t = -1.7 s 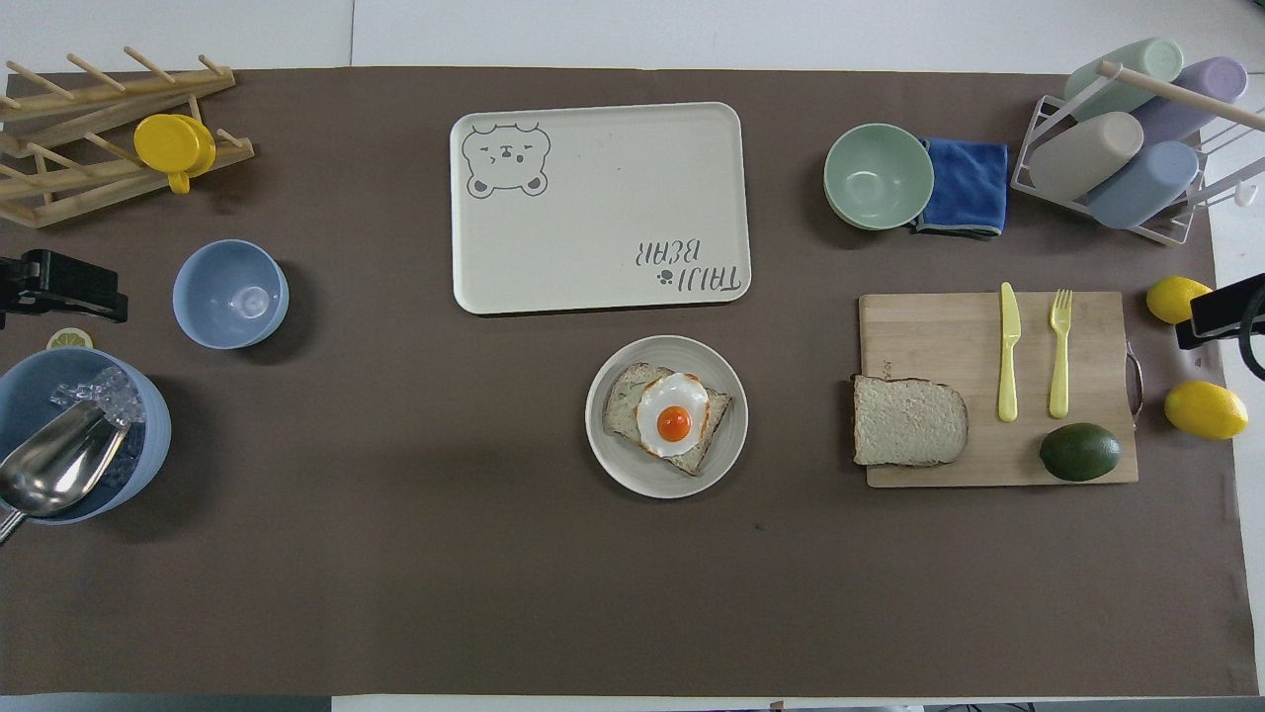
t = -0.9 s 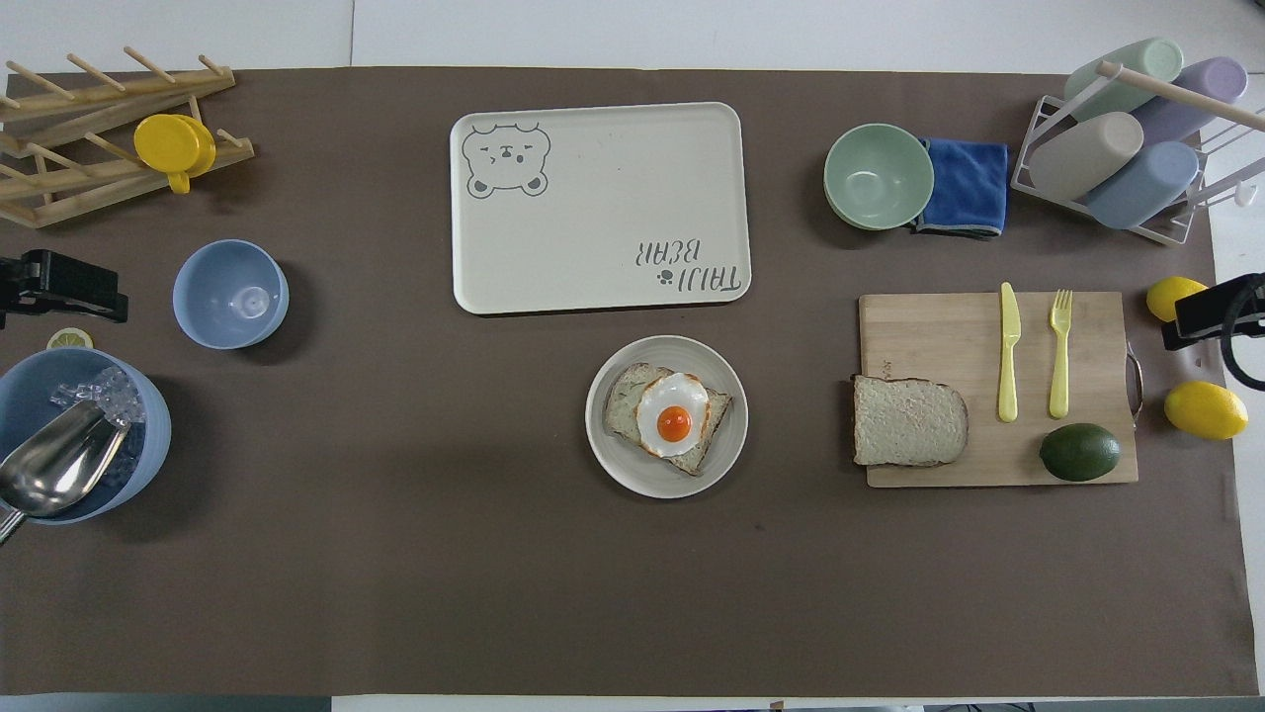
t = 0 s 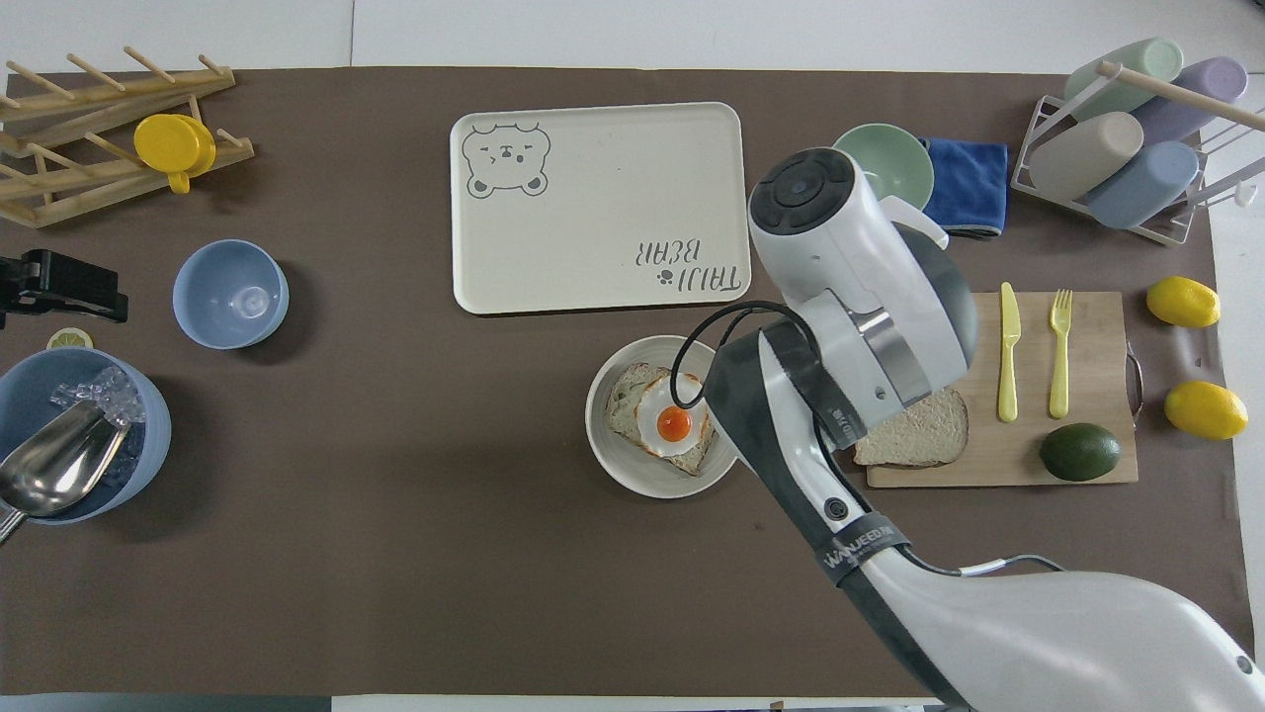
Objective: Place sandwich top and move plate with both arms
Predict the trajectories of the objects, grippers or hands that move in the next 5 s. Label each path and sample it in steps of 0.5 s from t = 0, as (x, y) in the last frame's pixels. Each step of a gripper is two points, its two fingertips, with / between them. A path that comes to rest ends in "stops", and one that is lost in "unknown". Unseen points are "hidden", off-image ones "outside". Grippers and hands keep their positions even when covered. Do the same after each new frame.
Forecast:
plain bread slice: (909, 421) (909, 421) (909, 421) (909, 421) (909, 421) (909, 421) (892, 418) (845, 415) (751, 411) (704, 396) (686, 390)
robot's right gripper: (910, 356)/(827, 358) (885, 396)/(811, 395) (888, 422)/(822, 421) (886, 435)/(834, 434) (889, 443)/(839, 441) (890, 447)/(847, 446) (883, 446)/(872, 446) (840, 442)/(832, 442) (750, 442)/(742, 443) (717, 415)/(709, 415) (680, 418)/(672, 418)

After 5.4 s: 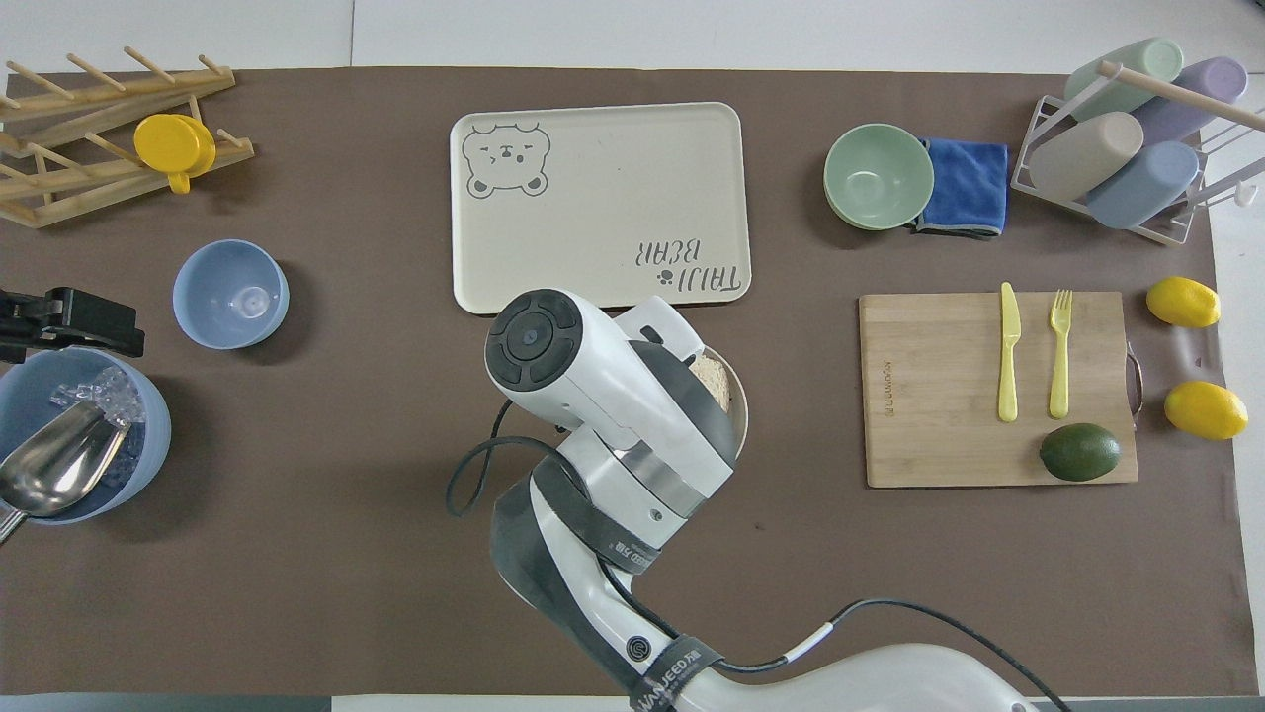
robot's left gripper: (127, 341)/(15, 348) (155, 355)/(49, 363) (194, 358)/(96, 366) (259, 359)/(173, 369) (413, 354)/(336, 369) (561, 366)/(492, 379) (605, 384)/(540, 394) (603, 385)/(541, 395) (610, 401)/(561, 406) (605, 408)/(569, 411) (597, 412)/(585, 413)
robot's right gripper: (658, 421)/(650, 420) (649, 417)/(636, 415) (645, 409)/(594, 401) (854, 310)/(766, 294) (1035, 323)/(941, 294) (1185, 355)/(1081, 327) (1180, 351)/(1078, 335) (1192, 367)/(1090, 350) (1211, 371)/(1111, 356) (1220, 370)/(1120, 357) (1242, 360)/(1140, 349)

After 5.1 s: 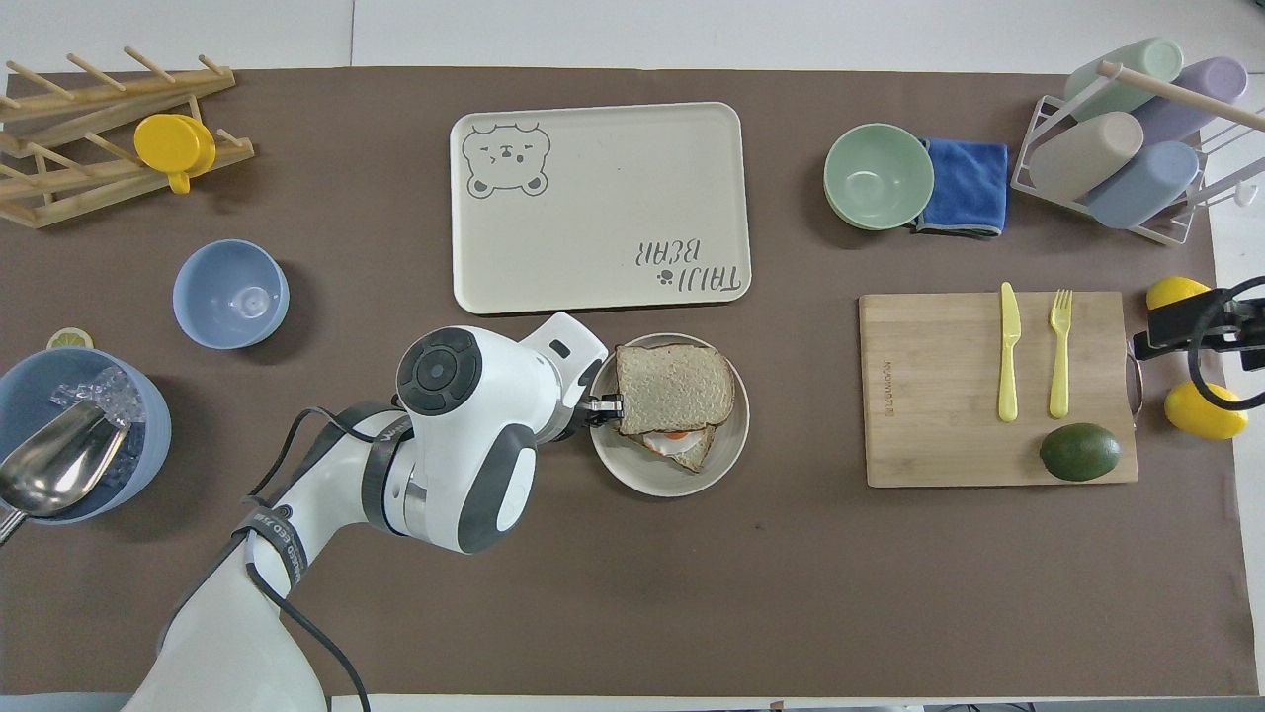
plain bread slice: (674, 388) (672, 383) (624, 300) (591, 210) (604, 187) stops
round white plate: (668, 413) (666, 409) (622, 330) (594, 243) (608, 218) stops
bread slice with fried egg: (670, 413) (668, 409) (624, 329) (595, 241) (608, 216) stops
robot's left gripper: (595, 413)/(592, 413) (595, 412)/(593, 412) (544, 344)/(541, 345) (509, 254)/(506, 255) (532, 228)/(530, 229) (542, 237)/(538, 239) (544, 219)/(493, 240) (386, 202)/(317, 234) (297, 223)/(212, 251) (145, 275)/(44, 302) (122, 353)/(11, 363)

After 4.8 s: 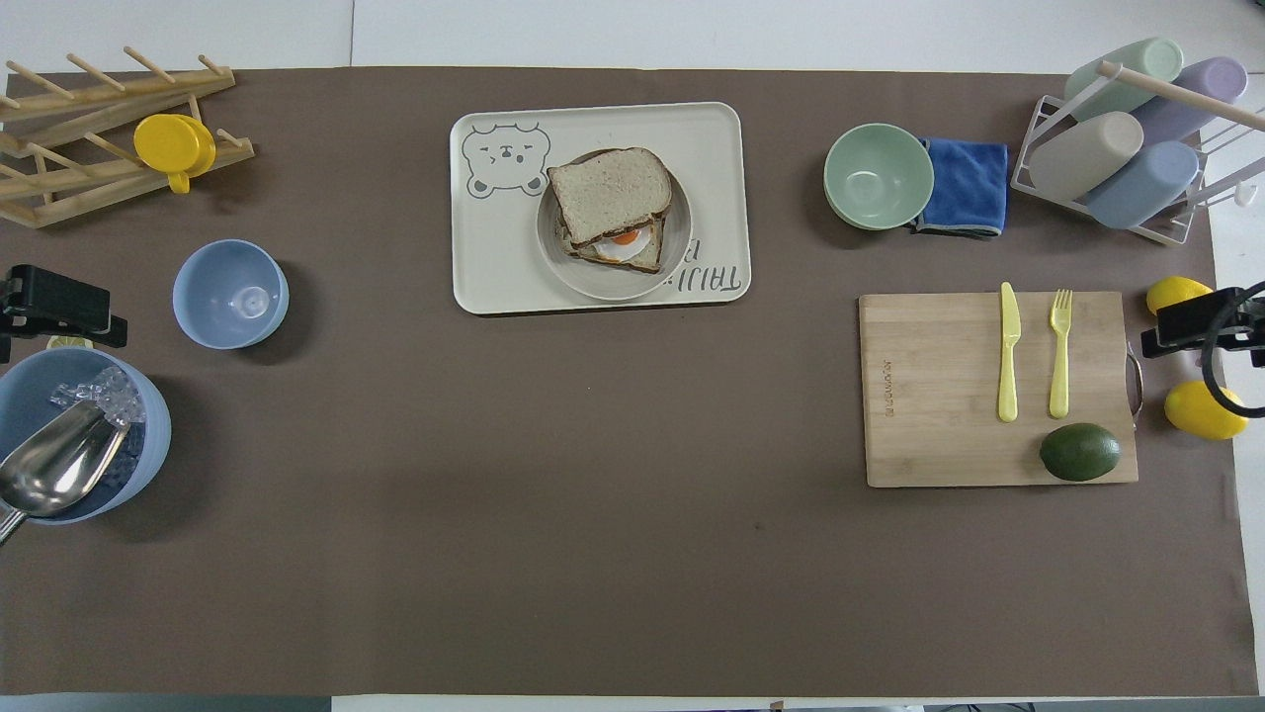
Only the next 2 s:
robot's left gripper: (110, 331)/outside (141, 368)/(32, 375) (139, 356)/(28, 361) (146, 327)/(37, 332) (149, 326)/(41, 331)

